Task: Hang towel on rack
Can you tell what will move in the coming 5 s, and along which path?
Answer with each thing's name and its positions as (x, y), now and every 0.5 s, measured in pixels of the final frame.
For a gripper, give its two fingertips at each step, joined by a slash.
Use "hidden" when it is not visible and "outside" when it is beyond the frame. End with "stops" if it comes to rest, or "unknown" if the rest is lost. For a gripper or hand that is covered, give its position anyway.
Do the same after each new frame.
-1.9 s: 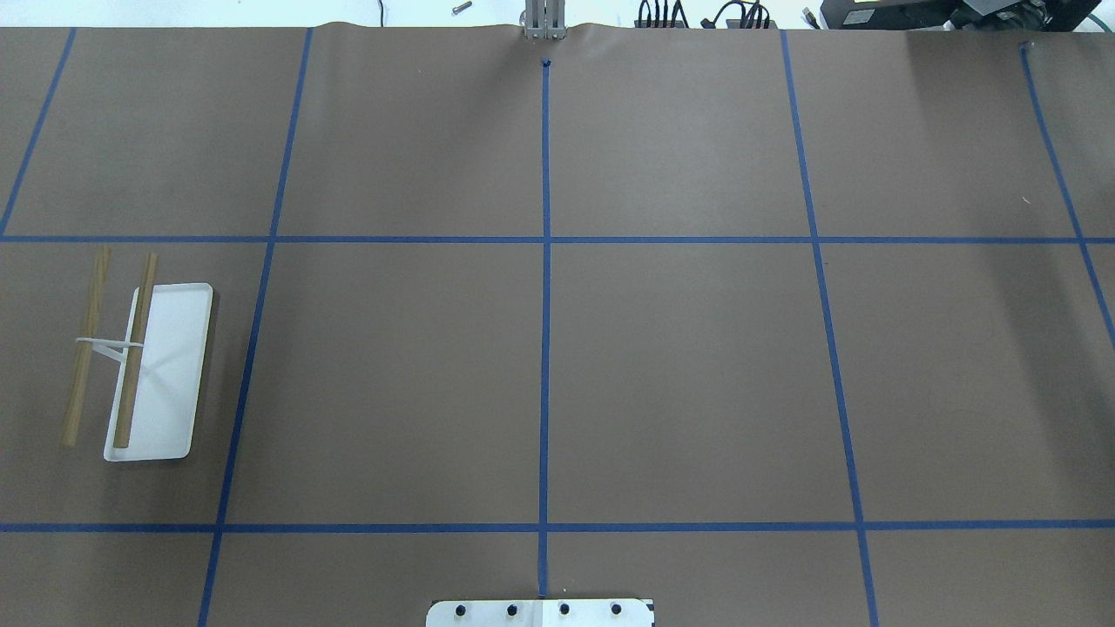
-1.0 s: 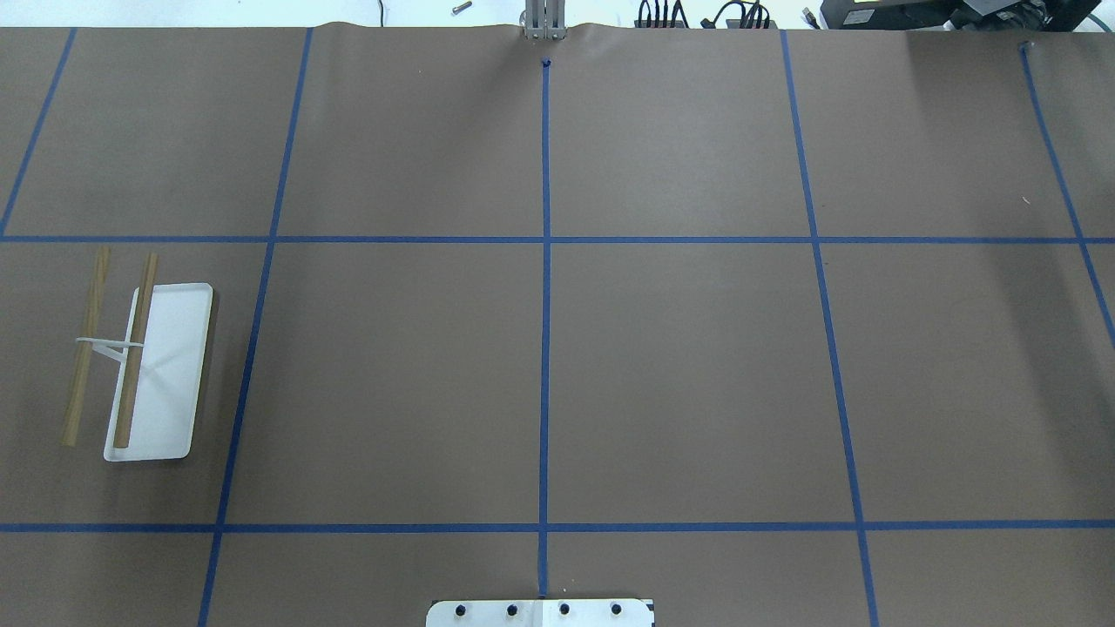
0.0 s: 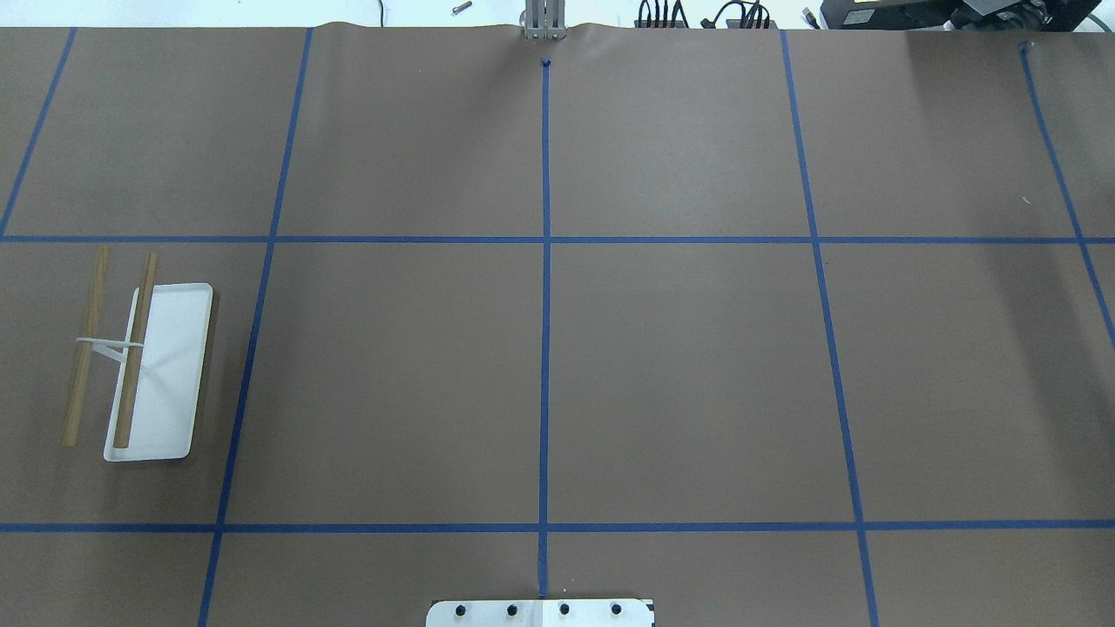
robot's right gripper: outside outside outside outside outside outside outside outside outside outside (1011, 35)/(1014, 34)

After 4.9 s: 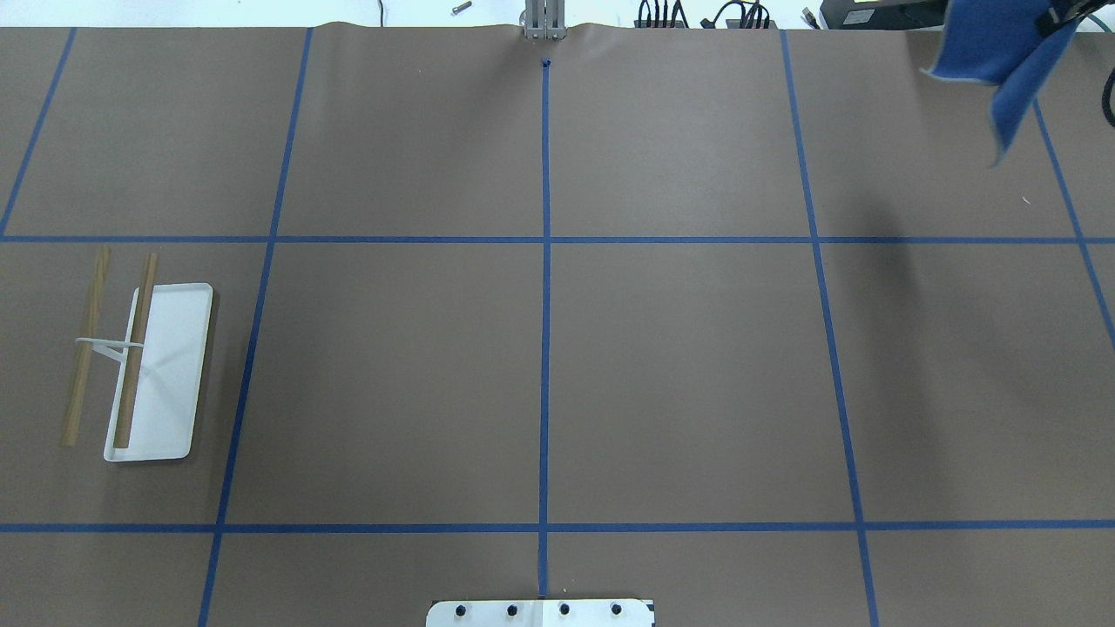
blue towel: (1005, 52) (843, 133) (714, 209) (653, 245) (632, 250) (613, 254) (614, 255) (615, 256) (624, 265) (610, 237) (481, 227)
robot's left gripper: outside (43, 130)/(108, 105) (219, 134)/(284, 94) (393, 177)/(460, 126) (516, 203)/(584, 144) (556, 190)/(621, 130) (571, 186)/(614, 147) (578, 204)/(620, 167) (596, 193)/(603, 187) (583, 169)/(584, 168) (473, 152)/(474, 151)
robot's right gripper: (1048, 26)/(1051, 24) (877, 102)/(880, 101) (733, 214)/(737, 211) (665, 243)/(668, 240) (645, 248)/(648, 246) (645, 250)/(648, 248) (647, 250)/(650, 248) (645, 250)/(648, 248) (649, 252)/(653, 250) (670, 262)/(684, 253) (798, 286)/(877, 246)

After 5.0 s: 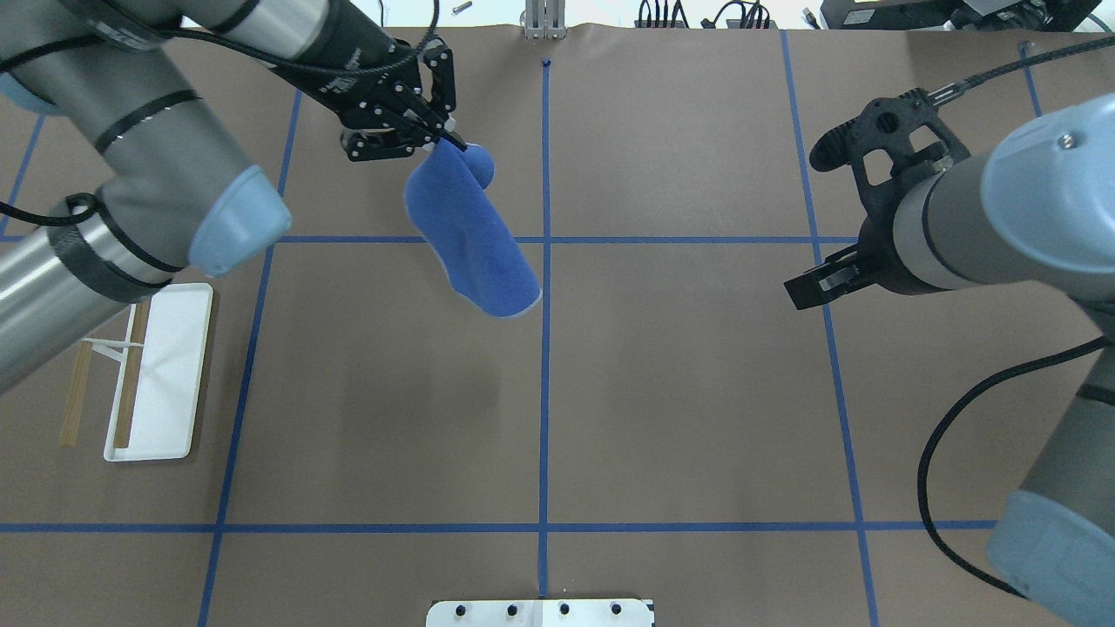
blue towel: (469, 226) (323, 215) (186, 262) (127, 317) (110, 333) (104, 335) (108, 337) (121, 338) (132, 340) stops
robot's left gripper: (460, 149)/(461, 148) (294, 138)/(295, 137) (144, 204)/(145, 203) (52, 286)/(53, 286) (16, 322)/(17, 322) (11, 328)/(12, 327) outside/(9, 322) outside/(3, 288) outside outside outside
robot's right gripper: (808, 282)/(889, 243) (912, 234)/(1006, 211) (1002, 192)/(1093, 181) (1052, 177)/outside (1057, 179)/outside (1057, 178)/outside (1069, 187)/outside (1099, 187)/outside outside outside outside

